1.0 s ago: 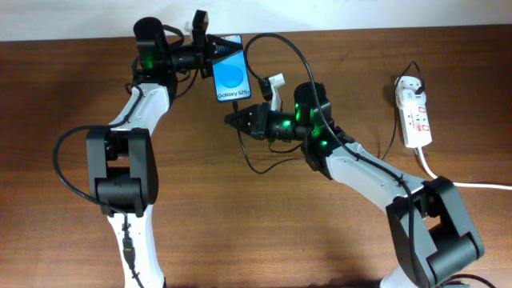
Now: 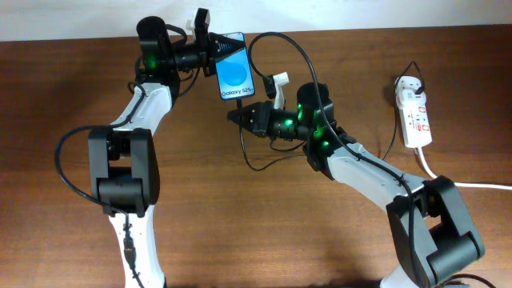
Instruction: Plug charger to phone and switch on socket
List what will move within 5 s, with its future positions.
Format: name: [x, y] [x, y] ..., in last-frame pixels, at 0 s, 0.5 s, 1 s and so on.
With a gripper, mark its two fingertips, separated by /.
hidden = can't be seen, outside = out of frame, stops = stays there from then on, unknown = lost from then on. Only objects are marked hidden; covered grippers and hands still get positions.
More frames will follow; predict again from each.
blue-screen Galaxy smartphone: [234, 66] [239, 75] [239, 106] [236, 118] [233, 123] stops
black charging cable: [323, 158] [324, 163] [327, 165] [330, 165] stops
robot's left gripper: [245, 47]/[245, 45] [255, 57]/[255, 56] [252, 88]/[252, 87] [240, 109]/[241, 109] [232, 108]/[252, 96] [194, 109]/[224, 99] [162, 61]/[199, 55] stops
robot's right gripper: [231, 113]/[231, 113] [251, 87]/[256, 91] [272, 95]/[284, 104] [274, 103]/[293, 112] [275, 103]/[294, 112] [278, 112]/[300, 124] [351, 81]/[388, 94] [458, 87]/[491, 114] [439, 107]/[469, 127] [422, 108]/[449, 128] [422, 108]/[449, 129]

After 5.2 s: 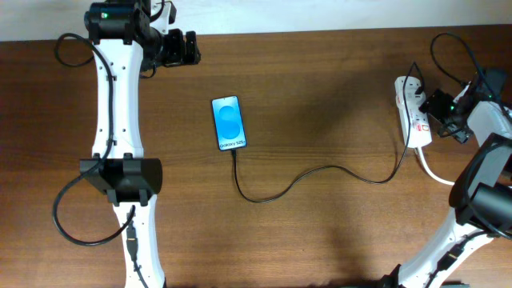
robot's left gripper: [162, 64]/[199, 58] [162, 64]/[199, 58] [162, 64]/[199, 58] [162, 64]/[199, 58] [163, 64]/[200, 58] [164, 64]/[201, 58] [164, 64]/[201, 58] [173, 59]/[213, 58] [119, 113]/[166, 111] [126, 179]/[171, 178] [126, 183]/[170, 182]
robot's right gripper: [421, 108]/[448, 129] [411, 113]/[437, 134] [470, 94]/[506, 117] [454, 189]/outside [382, 163]/[436, 146] [374, 170]/[418, 171] [378, 172]/[421, 174] stops

